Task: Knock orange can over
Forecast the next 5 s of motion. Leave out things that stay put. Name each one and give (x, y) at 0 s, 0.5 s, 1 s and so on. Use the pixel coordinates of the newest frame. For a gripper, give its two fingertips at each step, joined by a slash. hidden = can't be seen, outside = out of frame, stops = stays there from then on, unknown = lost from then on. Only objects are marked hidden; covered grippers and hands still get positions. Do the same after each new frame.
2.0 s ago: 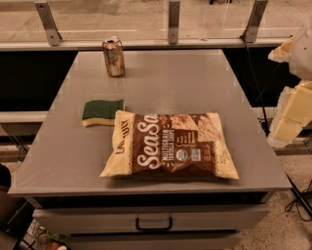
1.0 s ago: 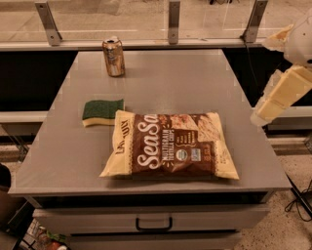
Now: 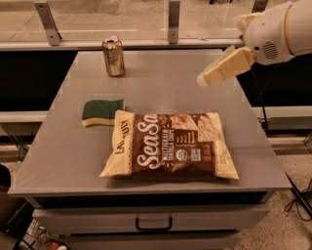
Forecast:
robot gripper: (200, 81)/(235, 20) (168, 72)/(206, 22) (156, 68)/(196, 21) (141, 65)/(180, 21) (128, 63)/(166, 23) (119, 62)/(157, 27) (114, 61)/(151, 29) (109, 62)/(146, 32) (103, 63)/(139, 34) (100, 63)/(129, 39) (103, 59)/(114, 48)

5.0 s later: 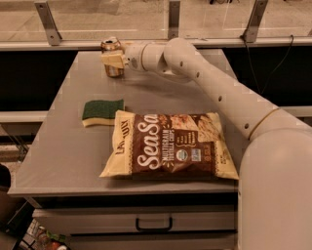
orange can: (113, 58) (112, 58) (110, 58) (112, 57) (118, 53) (123, 50) (127, 47) (128, 49) (129, 54) (127, 61) (123, 67)
robot gripper: (103, 59)/(114, 48) (102, 58)/(113, 48) (101, 58)/(112, 49) (102, 57)/(113, 48) (108, 54)/(118, 45) (114, 52)/(123, 43) (116, 51)/(125, 41) (117, 53)/(126, 43) (118, 59)/(126, 48) (117, 66)/(125, 56) (113, 74)/(121, 62)

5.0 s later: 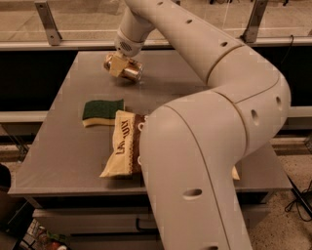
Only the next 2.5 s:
orange can: (123, 67) (121, 69) (120, 69) (118, 70) (116, 71) (114, 73)
robot gripper: (113, 74)/(121, 62) (111, 78)/(118, 65) (109, 78)/(117, 65) (107, 78)/(115, 66) (105, 80)/(113, 67) (103, 83)/(113, 65)

